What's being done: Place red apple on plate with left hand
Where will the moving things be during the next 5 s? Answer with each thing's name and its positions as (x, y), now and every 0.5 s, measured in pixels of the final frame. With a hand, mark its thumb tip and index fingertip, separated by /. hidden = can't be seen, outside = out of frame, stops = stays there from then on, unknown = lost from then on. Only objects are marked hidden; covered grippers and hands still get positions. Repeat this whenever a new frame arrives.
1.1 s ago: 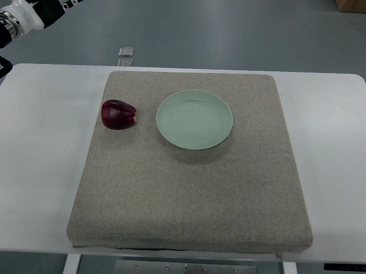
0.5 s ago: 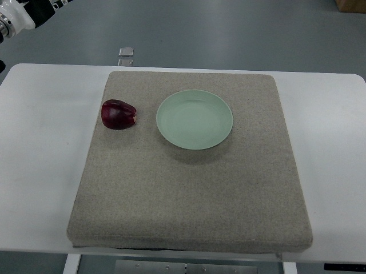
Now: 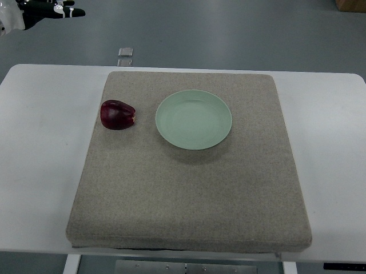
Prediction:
dark red apple: (118, 115) (118, 115) (118, 115) (118, 115) (117, 110) (112, 98) (125, 52) (165, 61) (192, 91) (192, 115) (194, 119)
black and white robot hand: (85, 13)/(74, 2) (81, 84)/(93, 38) (93, 104)/(110, 62) (104, 125)/(126, 87) (111, 132)/(134, 99) (110, 117)/(130, 93) (124, 73)/(143, 45) (163, 82)/(183, 54) (188, 111)/(209, 85) (189, 132)/(209, 109) (188, 127)/(207, 98)

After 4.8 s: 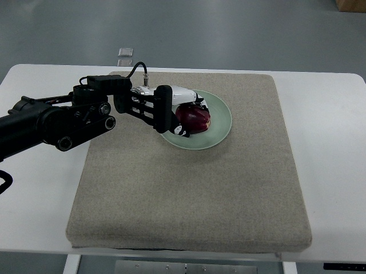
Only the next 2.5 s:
black and white robot hand: (189, 136)/(209, 112) (186, 116)/(204, 78) (173, 77)/(180, 34) (130, 35)/(134, 3) (88, 27)/(110, 7) (84, 29)/(109, 15)

